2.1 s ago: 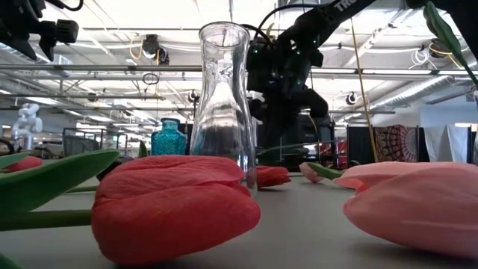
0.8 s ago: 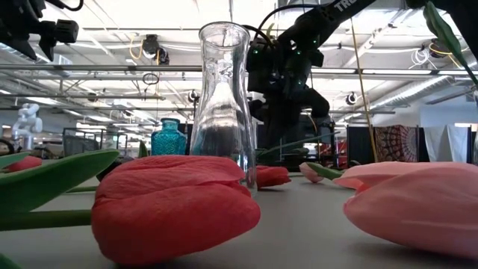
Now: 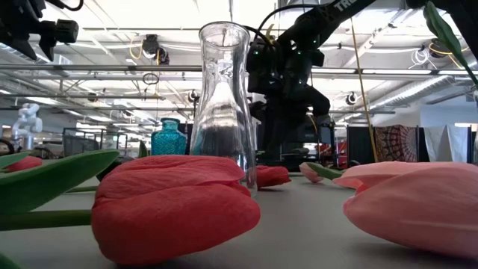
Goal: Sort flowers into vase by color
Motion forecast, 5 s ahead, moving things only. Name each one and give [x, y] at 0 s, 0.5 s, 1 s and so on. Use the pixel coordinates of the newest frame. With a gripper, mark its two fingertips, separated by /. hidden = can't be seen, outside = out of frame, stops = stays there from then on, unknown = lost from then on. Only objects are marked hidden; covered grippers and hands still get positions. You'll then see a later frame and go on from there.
dark tulip with green stem: [258, 155] [258, 161] [258, 164] [258, 165] [256, 162] [252, 155] [247, 147] [240, 115] [246, 66] hidden hidden
robot's right gripper: [271, 147]/[263, 147] [277, 163]/[266, 163] [276, 174]/[266, 174] [275, 176]/[267, 176] [278, 177]/[278, 177] [278, 177]/[278, 177] [270, 155]/[270, 155] [264, 126]/[264, 126] [267, 83]/[267, 83] [284, 45]/[284, 45] [314, 15]/[314, 15]

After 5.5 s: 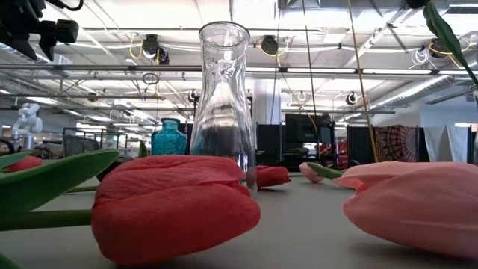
dark tulip with green stem: hidden hidden [454, 4] [451, 8] [454, 8] [457, 9] [456, 18] [452, 25] [452, 28] [442, 31] [439, 34]
robot's right gripper: outside outside outside outside outside outside outside outside [426, 1]/[424, 4] [429, 1]/[422, 11] outside/[419, 3]

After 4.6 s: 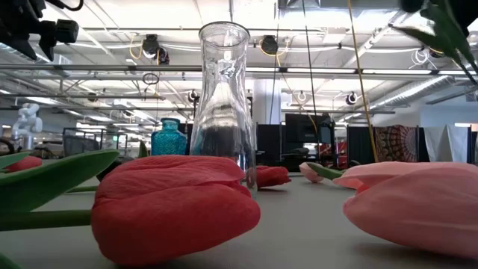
robot's left gripper: [34, 57]/[51, 58] [34, 57]/[51, 58] [34, 57]/[51, 58] [34, 57]/[51, 58] [34, 57]/[51, 58] [34, 57]/[51, 58] [34, 57]/[51, 58] [34, 57]/[51, 58] [34, 57]/[51, 58] [42, 65]/[57, 65] [42, 65]/[57, 65]
robot's right gripper: [430, 0]/[421, 12] outside outside outside outside [323, 8]/[327, 16] [320, 34]/[327, 42] [330, 78]/[340, 83] [340, 105]/[352, 107] [338, 117]/[350, 118] [348, 121]/[360, 121]

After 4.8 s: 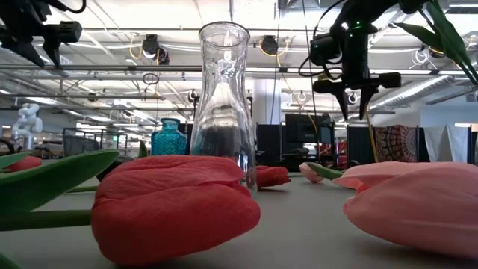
pink tulip with green stem: [333, 170] [333, 170] [333, 170] [333, 170] [333, 170] [333, 170] [332, 169] [331, 169] [329, 169] [320, 159] [305, 143]
robot's left gripper: [42, 65]/[57, 65] [42, 65]/[57, 65] [42, 65]/[58, 66] [42, 65]/[58, 66] [48, 64]/[63, 63] [51, 64]/[66, 63] stops
robot's right gripper: [347, 120]/[360, 120] [348, 133]/[361, 131] [338, 154]/[351, 153] [349, 166]/[362, 165] [339, 175]/[351, 176] [330, 174]/[342, 176] [322, 172]/[333, 175] [324, 173]/[333, 175] [329, 174]/[329, 174] [323, 169]/[323, 169] [306, 140]/[306, 140]

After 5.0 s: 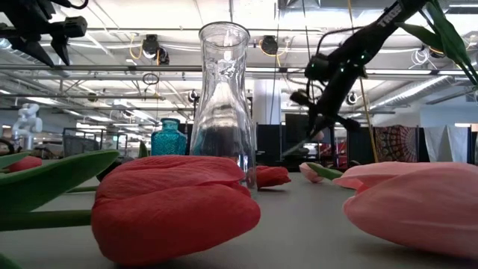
pink tulip with green stem: [305, 143] [294, 99] [285, 58] [278, 30] [276, 15] [276, 13] [276, 12] stops
robot's left gripper: [52, 65]/[67, 64] [52, 65]/[67, 64] [52, 65]/[67, 64] [96, 51]/[106, 46] [137, 10]/outside [186, 7]/outside [222, 1]/outside outside outside outside outside
robot's right gripper: [306, 140]/[306, 140] [294, 97]/[294, 97] [284, 51]/[285, 51] [278, 24]/[278, 24] [275, 3]/[275, 3] outside outside outside stops

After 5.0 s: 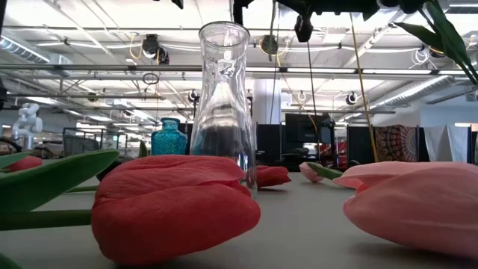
pink tulip with green stem: [274, 9] [277, 7] [280, 5] [281, 5] [281, 5] [280, 5] [279, 5] [278, 5] [275, 7] [262, 8] [227, 11]

